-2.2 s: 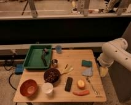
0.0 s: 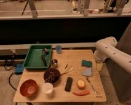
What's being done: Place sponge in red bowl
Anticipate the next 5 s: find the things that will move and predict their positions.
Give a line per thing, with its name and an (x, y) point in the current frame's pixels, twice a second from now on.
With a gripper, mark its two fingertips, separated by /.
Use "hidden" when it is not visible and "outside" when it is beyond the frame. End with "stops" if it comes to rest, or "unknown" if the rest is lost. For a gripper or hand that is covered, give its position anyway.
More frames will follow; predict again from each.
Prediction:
green sponge: (87, 64) (87, 64) (87, 64) (87, 64) (87, 64) (87, 64) (87, 63) (86, 63) (85, 63) (85, 63) (84, 62)
robot gripper: (99, 71)/(97, 66) (97, 71)/(95, 65) (96, 71)/(93, 63) (94, 71)/(91, 62) (93, 71)/(89, 61) (93, 71)/(89, 62) (92, 71)/(89, 62) (91, 70)/(88, 61) (91, 70)/(87, 61) (90, 69)/(86, 61) (89, 68)/(85, 60)

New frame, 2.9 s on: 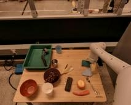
green sponge: (87, 64) (86, 63) (85, 63) (85, 63) (84, 62) (83, 62) (83, 62) (82, 62) (81, 61) (81, 61) (79, 61)
robot gripper: (93, 71)/(89, 62) (92, 71)/(88, 61) (91, 70)/(87, 61) (90, 69)/(87, 61) (89, 68)/(86, 60) (88, 68)/(85, 60) (87, 67)/(84, 59) (86, 66)/(83, 59) (85, 65)/(82, 59) (84, 65)/(81, 58) (83, 64)/(80, 58)

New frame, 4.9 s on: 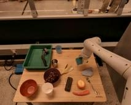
green sponge: (80, 61) (76, 62) (72, 64) (68, 65) (65, 67) (61, 68) (57, 69) (53, 71) (49, 72) (45, 74) (42, 75)
robot gripper: (84, 64)/(80, 58) (80, 65)/(76, 59) (76, 66)/(72, 61) (73, 67)/(68, 62) (69, 68)/(63, 64) (65, 69)/(59, 65) (61, 71)/(55, 67) (58, 72)/(51, 68) (54, 73)/(47, 69) (50, 74)/(42, 71) (46, 75)/(38, 72)

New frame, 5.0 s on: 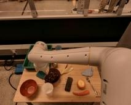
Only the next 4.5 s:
green sponge: (42, 75) (40, 76) (39, 78) (37, 80) (36, 81) (35, 83) (33, 84) (32, 86) (30, 87) (29, 89)
robot gripper: (46, 75)/(38, 72) (45, 76)/(36, 74) (44, 77)/(34, 75) (43, 79)/(32, 77) (42, 80)/(31, 78) (40, 81)/(29, 80) (39, 82)/(27, 81) (38, 84)/(25, 83) (37, 85)/(23, 84) (35, 86)/(21, 86)

